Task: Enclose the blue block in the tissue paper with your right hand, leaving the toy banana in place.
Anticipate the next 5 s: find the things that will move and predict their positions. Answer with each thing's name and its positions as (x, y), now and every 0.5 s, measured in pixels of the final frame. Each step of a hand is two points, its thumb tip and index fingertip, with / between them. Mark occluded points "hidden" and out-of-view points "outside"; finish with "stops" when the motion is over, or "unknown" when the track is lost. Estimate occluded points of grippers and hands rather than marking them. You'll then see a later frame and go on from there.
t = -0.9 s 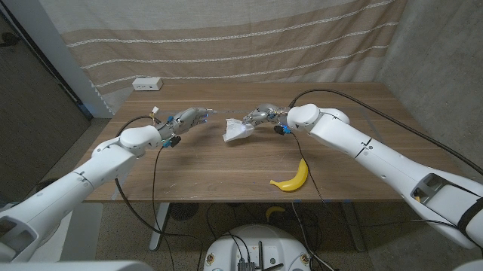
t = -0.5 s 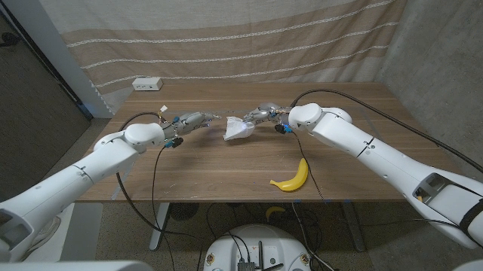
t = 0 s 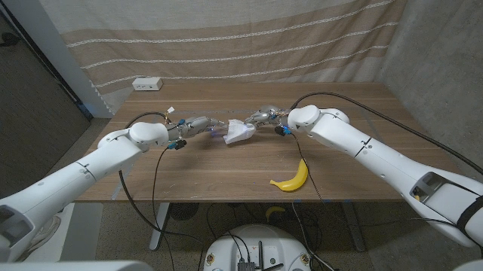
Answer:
left robot hand: (214, 124)/(225, 123) (217, 125)/(226, 123) (216, 124)/(224, 122) (214, 122)/(223, 120) (211, 120)/(221, 119) (217, 122)/(226, 123) (222, 125)/(231, 128) (225, 127)/(236, 131) (227, 128)/(238, 132) (226, 127)/(237, 130) (223, 126)/(234, 126)

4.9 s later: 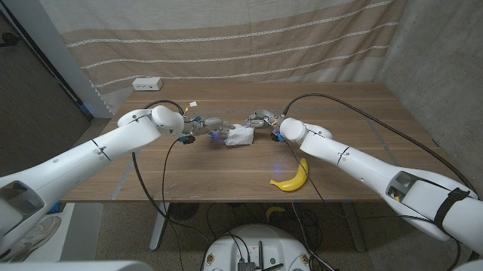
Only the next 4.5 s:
left robot hand: (224, 126)/(235, 127) (217, 125)/(229, 123) (211, 117)/(220, 114) (210, 109)/(221, 104) (207, 105)/(219, 99) (205, 103)/(217, 96) (203, 101)/(216, 93) (200, 99)/(214, 89) (192, 97)/(206, 85) (186, 96)/(198, 82)
right robot hand: (246, 127)/(244, 126) (247, 129)/(245, 127) (245, 129)/(246, 126) (246, 130)/(243, 120) (247, 125)/(243, 113) (250, 114)/(244, 111) (254, 111)/(246, 104) (254, 110)/(250, 96) (258, 107)/(257, 92) (263, 103)/(264, 90)

